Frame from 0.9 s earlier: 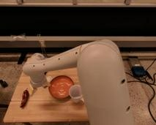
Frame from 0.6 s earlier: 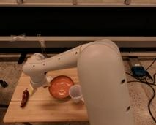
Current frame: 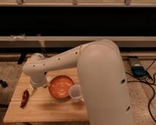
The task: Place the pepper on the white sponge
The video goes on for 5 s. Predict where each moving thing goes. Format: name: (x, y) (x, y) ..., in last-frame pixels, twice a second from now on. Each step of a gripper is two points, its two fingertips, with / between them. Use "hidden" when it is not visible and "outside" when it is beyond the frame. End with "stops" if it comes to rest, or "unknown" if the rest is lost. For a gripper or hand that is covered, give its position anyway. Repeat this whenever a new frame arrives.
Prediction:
dark red chili pepper: (25, 98) (25, 98) (25, 98) (25, 98) (25, 98) (25, 98) (25, 98) (25, 98) (26, 97) (26, 96) (29, 88)
robot's right gripper: (32, 96)/(49, 86) (32, 96)/(49, 86) (32, 96)/(49, 86) (32, 96)/(49, 86) (22, 97)/(39, 85) (15, 100)/(31, 87) (15, 103)/(30, 89) (16, 104)/(31, 91) (21, 100)/(29, 94) (25, 93)/(26, 92) (29, 85)/(30, 85)

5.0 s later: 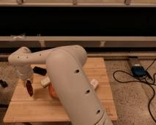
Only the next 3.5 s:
dark red chili pepper: (29, 88) (35, 82) (41, 79) (45, 78) (46, 79) (46, 79) (47, 77) (47, 77)
robot's right gripper: (29, 85)/(30, 85) (36, 79)/(37, 78) (41, 76)/(42, 75) (45, 75)/(46, 75) (43, 77)/(50, 74) (38, 79)/(53, 74) stops

